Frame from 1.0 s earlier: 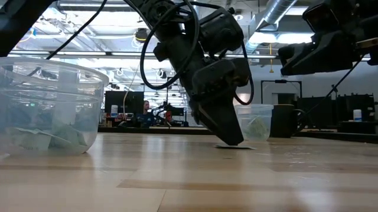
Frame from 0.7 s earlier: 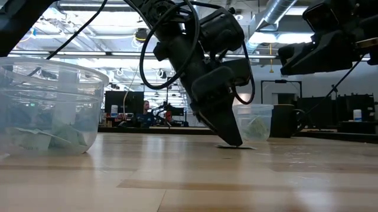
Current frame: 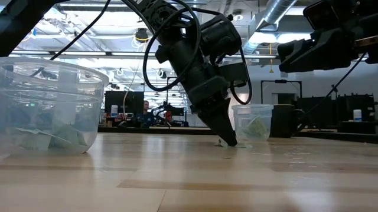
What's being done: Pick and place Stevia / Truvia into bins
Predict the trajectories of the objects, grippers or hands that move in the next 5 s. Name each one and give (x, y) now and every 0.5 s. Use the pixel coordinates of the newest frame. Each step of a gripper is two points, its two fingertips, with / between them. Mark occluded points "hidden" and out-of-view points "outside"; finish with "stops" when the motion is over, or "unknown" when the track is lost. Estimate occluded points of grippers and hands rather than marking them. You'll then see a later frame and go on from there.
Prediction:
green sweetener packet: (233, 144) (224, 142) (205, 110) (136, 46) (99, 30) (82, 45) (66, 134) stops
robot's left gripper: (226, 151)/(226, 152) (225, 144)/(225, 144) (209, 116)/(209, 116) (136, 44)/(136, 44) (83, 55)/(83, 55) (80, 56)/(80, 56) (91, 60)/(82, 57) (91, 62)/(78, 58) (127, 32)/(113, 24) outside outside
robot's right gripper: (289, 67)/(280, 69) (289, 68)/(281, 69) (294, 66)/(284, 68) (296, 62)/(286, 64) (293, 54)/(284, 57) (292, 51)/(283, 55) (292, 52)/(283, 55) (296, 60)/(286, 64) (274, 26)/(267, 32) outside (337, 0)/(327, 6)

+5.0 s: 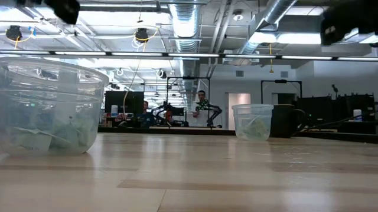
robot's left gripper: outside (78, 21)/(68, 13) (82, 34)/(72, 26) (83, 35)/(72, 27) stops
robot's right gripper: (337, 0)/(327, 6) (315, 32)/(307, 36) (318, 40)/(310, 45) (317, 44)/(309, 49) stops

